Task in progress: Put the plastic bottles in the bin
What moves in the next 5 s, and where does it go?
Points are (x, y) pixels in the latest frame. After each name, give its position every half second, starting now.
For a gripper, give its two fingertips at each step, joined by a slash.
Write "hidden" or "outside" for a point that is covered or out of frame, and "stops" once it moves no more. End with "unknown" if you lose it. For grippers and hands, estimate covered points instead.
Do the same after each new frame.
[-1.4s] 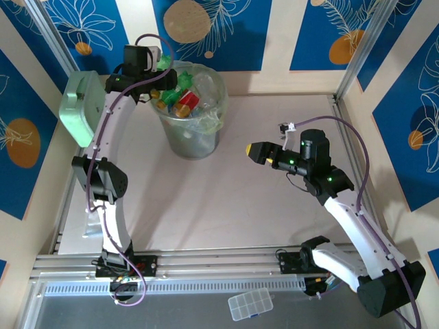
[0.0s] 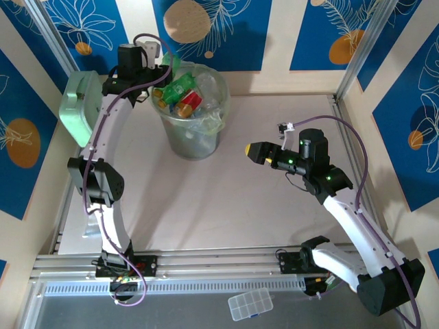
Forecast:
green plastic bottle with yellow cap: (166, 73) (170, 82) (165, 86) (163, 88) (166, 90) (164, 91) stops
green plastic bottle with yellow cap: (177, 90) (185, 94) stops
left gripper: (156, 67)/(172, 72) (159, 76)/(175, 82) (156, 78)/(173, 84) (152, 73)/(172, 77) (149, 68)/(178, 75) (140, 75)/(177, 81) (118, 114)/(158, 116) (123, 150)/(160, 153) (119, 156)/(155, 158) stops
right gripper: (246, 151)/(248, 146) (246, 151)/(248, 146) (245, 149)/(247, 144) (242, 149)/(244, 144) (241, 148)/(243, 143) (245, 141)/(248, 136) (264, 130)/(268, 125) (276, 138)/(279, 134) (277, 146)/(279, 141) (277, 150)/(280, 145) (274, 164)/(276, 160)

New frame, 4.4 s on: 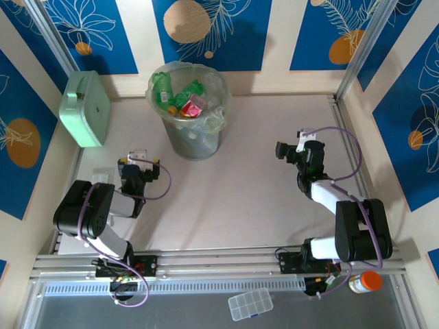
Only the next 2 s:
right gripper: (278, 147)/(281, 143) (274, 161)/(277, 157) (273, 161)/(275, 157) stops

